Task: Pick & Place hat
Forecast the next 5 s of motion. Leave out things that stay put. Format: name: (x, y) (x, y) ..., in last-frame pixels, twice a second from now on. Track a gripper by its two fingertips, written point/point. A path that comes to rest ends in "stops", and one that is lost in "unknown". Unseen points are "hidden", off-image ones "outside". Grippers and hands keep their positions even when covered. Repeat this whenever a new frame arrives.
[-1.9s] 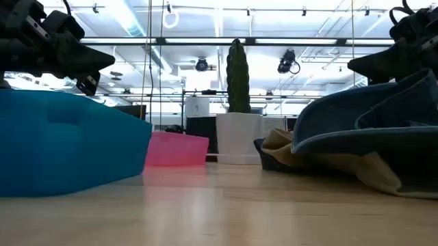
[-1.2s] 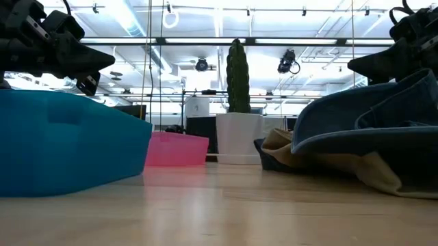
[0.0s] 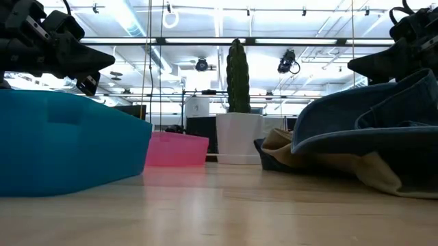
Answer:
robot's left gripper: (114, 60)/(114, 60) (114, 60)/(114, 60) (114, 60)/(114, 60) (115, 47)/(115, 46) (115, 10)/(115, 10) outside outside outside outside outside outside
robot's right gripper: (349, 65)/(348, 66) (349, 65)/(348, 66) (349, 65)/(348, 66) (349, 65)/(348, 66) (354, 22)/(352, 25) outside outside outside outside outside (317, 19)/(328, 34)

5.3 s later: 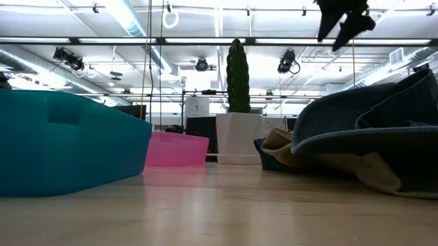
tan baseball cap: hidden hidden hidden hidden hidden hidden (317, 67) (305, 30) (271, 11) (248, 5) (241, 1)
robot's right gripper: (321, 43)/(335, 51) (323, 67)/(340, 70) (331, 107)/(350, 108) (326, 127)/(346, 129) (340, 139)/(347, 139) (342, 122)/(342, 122) (329, 59)/(329, 59) (318, 26)/(318, 26) (281, 3)/(281, 3) outside outside

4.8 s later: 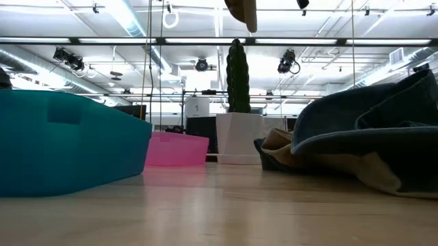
tan baseball cap: (242, 1) (238, 1) (234, 1) (233, 1) (234, 2) (237, 5) (223, 3) (201, 2) (160, 4) (94, 18) (57, 43)
robot's right gripper: outside outside outside outside outside outside outside outside outside (296, 11)/(296, 11) outside

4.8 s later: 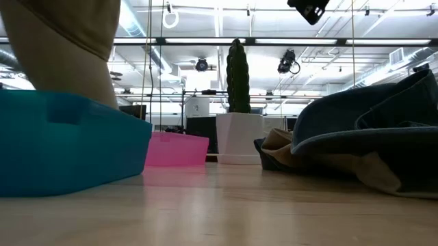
tan baseball cap: (56, 31) (58, 61) (47, 65) (36, 69) (29, 73) (29, 75) (31, 78) (25, 81) (18, 85) (11, 92) (7, 101)
robot's left gripper: outside outside outside outside outside (3, 9)/(3, 6) (32, 30)/(33, 28) outside outside outside outside
robot's right gripper: (291, 4)/(291, 4) outside outside outside outside outside outside outside outside outside outside

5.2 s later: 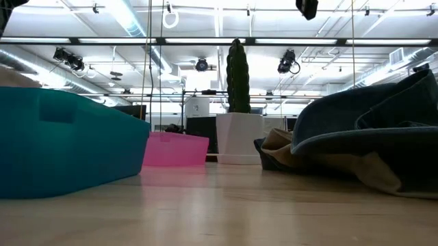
tan baseball cap: (7, 106) (8, 103) (11, 103) (14, 104) (15, 104) (14, 104) (13, 106) (12, 107) (12, 105) (24, 104) (24, 106)
robot's left gripper: outside outside outside outside outside outside outside outside outside outside (56, 13)/outside
robot's right gripper: outside outside (263, 1)/(263, 1) (263, 1)/(263, 1) (263, 1)/(263, 1) (263, 1)/(263, 1) (263, 1)/(263, 1) (263, 1)/(263, 2) stops

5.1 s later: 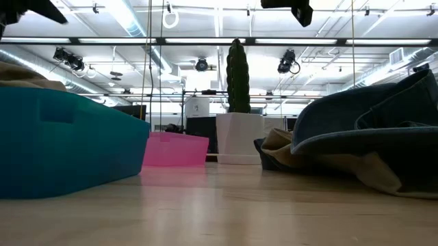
tan baseball cap: (315, 148) (315, 148) (315, 148) (311, 147) (304, 147) (300, 146) (299, 146) (297, 140) (293, 108) hidden hidden
blue denim cap: (380, 128) (380, 128) (380, 128) (376, 128) (370, 128) (365, 128) (365, 128) (364, 129) (363, 133) stops
tan baseball cap: (387, 174) (387, 174) (387, 174) (383, 174) (376, 176) (371, 177) stops
blue denim cap: (300, 156) (300, 156) (300, 156) (296, 156) (291, 156) (287, 156) stops
robot's left gripper: (69, 24)/outside (94, 48)/(103, 33) (157, 13)/outside (169, 4)/outside (170, 4)/outside (170, 3)/outside (171, 7)/outside (171, 8)/outside (171, 8)/outside outside outside
robot's right gripper: (264, 3)/(264, 6) (263, 2)/(263, 5) (335, 68)/(336, 69) (380, 112)/(395, 110) (394, 148)/(417, 149) (370, 113)/(393, 124) (345, 129)/(369, 145) (347, 129)/(349, 130) (327, 69)/(327, 69) outside outside

